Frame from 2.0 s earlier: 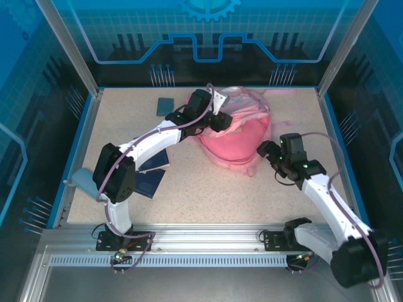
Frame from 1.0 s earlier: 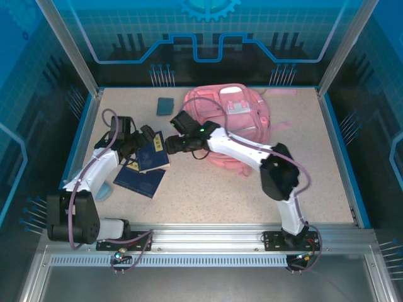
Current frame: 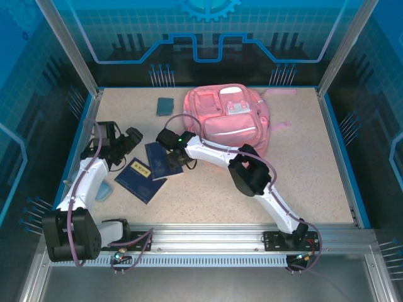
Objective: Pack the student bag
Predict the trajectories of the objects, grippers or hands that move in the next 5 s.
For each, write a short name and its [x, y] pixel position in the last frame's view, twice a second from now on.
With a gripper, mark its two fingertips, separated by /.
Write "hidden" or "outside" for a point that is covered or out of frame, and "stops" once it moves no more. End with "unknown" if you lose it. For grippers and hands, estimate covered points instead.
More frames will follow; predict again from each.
navy book with yellow label: [164, 160] [191, 186] [192, 186] [192, 187] [193, 186] [195, 184] [196, 181] [192, 158] [188, 126] [186, 113] [186, 113]
robot's left gripper: [123, 153]/[138, 137] [137, 153]/[151, 140] [165, 171]/[174, 164] [174, 185]/[182, 180] [176, 187]/[183, 183] [182, 183]/[188, 179] [190, 181]/[193, 178] [184, 159]/[185, 159] [178, 126]/[179, 125] [179, 112]/[180, 110] [179, 111]/[180, 110]
robot's right gripper: [174, 166]/[188, 158] [201, 193]/[215, 184] [201, 180]/[210, 178] [206, 183]/[211, 182] [205, 183]/[210, 182] [208, 183]/[213, 182] [208, 183]/[213, 182] [204, 168]/[221, 168] [208, 129]/[216, 139] [202, 119]/[203, 131] [203, 119]/[202, 125]

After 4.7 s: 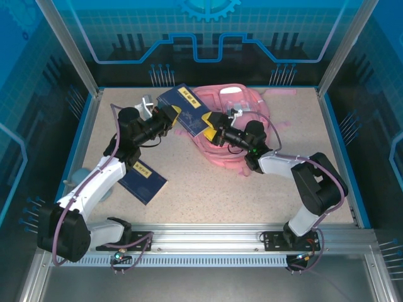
pink backpack: [227, 126] [227, 126] [227, 126] [227, 126] [227, 126] [227, 126] [227, 125] [227, 124] [230, 127] [233, 132] [234, 133]
navy book with yellow label: [186, 111] [186, 115] [210, 128] [249, 141] [275, 149] [272, 152] [272, 153] [275, 154] [259, 149] [241, 137] [231, 125]
robot's left gripper: [179, 111]/[180, 110] [179, 116]/[180, 113] [172, 141]/[187, 134] [202, 136]/[220, 143] [224, 136]/[234, 146] [220, 136]/[230, 148] [223, 138]/[225, 141] [225, 122]/[226, 123] [228, 113]/[228, 113] [230, 110]/[231, 110] [230, 110]/[231, 111]
robot's right gripper: [203, 117]/[202, 128] [204, 121]/[203, 123] [223, 130]/[224, 131] [266, 147]/[268, 148] [281, 152]/[283, 153] [278, 156]/[280, 157] [278, 155]/[279, 157] [284, 158]/[285, 160] [265, 154]/[266, 156] [254, 140]/[255, 142] [239, 134]/[240, 135]

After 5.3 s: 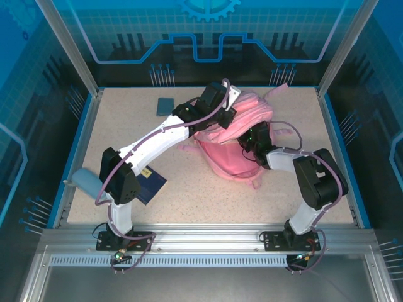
pink backpack: [234, 133] [233, 133] [229, 131] [223, 126] stops
navy book with yellow label: [141, 181] [141, 181] [141, 181] [141, 181] [141, 181] [141, 181] [150, 180] [163, 179] stops
robot's left gripper: [230, 110]/[231, 111] [229, 112]/[230, 112] [223, 117]/[223, 118] [224, 133]/[225, 134] [200, 125]/[216, 127] [145, 163]/[164, 154] [143, 175]/[162, 165] [175, 174]/[194, 168] [157, 161]/[173, 150] [142, 186]/[156, 173] [150, 186]/[161, 175]
robot's right gripper: [236, 129]/[237, 133] [241, 135]/[248, 145] [263, 158]/[274, 169] [267, 153]/[280, 164] [253, 147]/[269, 156] [218, 147]/[239, 150] [205, 149]/[226, 150] [203, 149]/[224, 151] [193, 155]/[211, 154] [177, 170]/[187, 167] [178, 173]/[187, 171]

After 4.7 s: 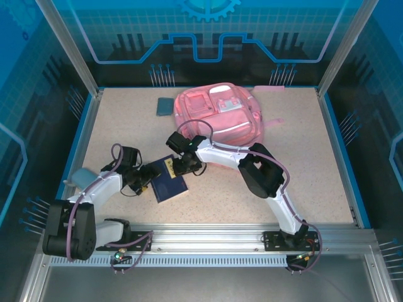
navy book with yellow label: [166, 179] [166, 179] [173, 174] [179, 171] [174, 171] [173, 169] [177, 140] [195, 113] [199, 112] [197, 115] [204, 120]
robot's left gripper: [147, 186]/[158, 174] [151, 186]/[161, 175] [159, 178]/[165, 170] [167, 168]/[171, 161] [165, 174]/[170, 166] [165, 170]/[165, 169] [168, 143]/[169, 142] [186, 118]/[187, 117] [191, 115]/[191, 114] [189, 118]/[189, 117] [181, 131]/[188, 121]
robot's right gripper: [179, 172]/[188, 170] [178, 174]/[186, 171] [181, 172]/[187, 171] [182, 172]/[188, 171] [181, 172]/[187, 171] [181, 170]/[191, 169] [196, 142]/[214, 143] [207, 131]/[215, 143] [206, 121]/[206, 133] [207, 124]/[206, 130] [210, 133]/[210, 133]

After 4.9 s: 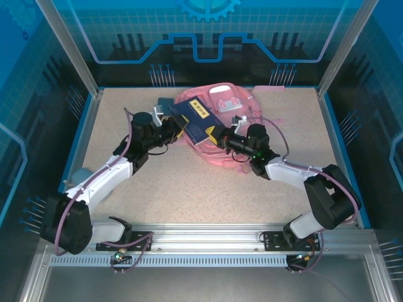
navy book with yellow label: [196, 120] [236, 122] [264, 128] [271, 138] [269, 140] [279, 143] [264, 142] [247, 135] [234, 125] hidden hidden
robot's left gripper: [185, 126]/[188, 120] [170, 137]/[186, 128] [198, 129]/[215, 135] [220, 135]/[230, 145] [220, 137]/[226, 144] [223, 133]/[223, 134] [220, 111]/[220, 112] [223, 112]/[224, 112] stops
robot's right gripper: [207, 131]/[207, 132] [236, 134]/[237, 134] [272, 143]/[273, 143] [275, 147]/[276, 147] [274, 149]/[275, 150] [280, 152]/[281, 153] [273, 151]/[274, 152] [252, 147]/[253, 148] [240, 139]/[240, 139] [228, 129]/[228, 130] [227, 127]/[233, 137]

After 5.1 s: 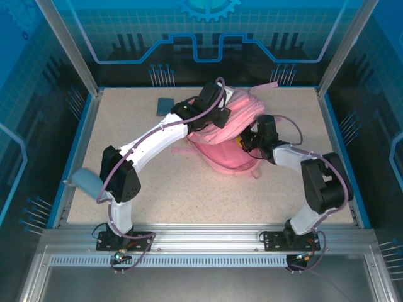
robot's left gripper: [223, 112]/[224, 112] [223, 112]/[223, 113] [220, 114]/[234, 119] [175, 136]/[192, 135] [172, 147]/[186, 145] [175, 150]/[189, 148] [177, 150]/[190, 149] [177, 151]/[190, 149] [177, 150]/[190, 149] [184, 151]/[194, 152] [199, 154]/[205, 156]
robot's right gripper: [228, 127]/[236, 139] [251, 143]/[263, 156] [263, 134]/[279, 145] [232, 147]/[252, 151] [219, 154]/[236, 161] [233, 144]/[250, 152] [236, 140]/[248, 149] [231, 146]/[237, 153] [232, 148]/[234, 150] [236, 125]/[237, 126] [235, 125]/[236, 126]

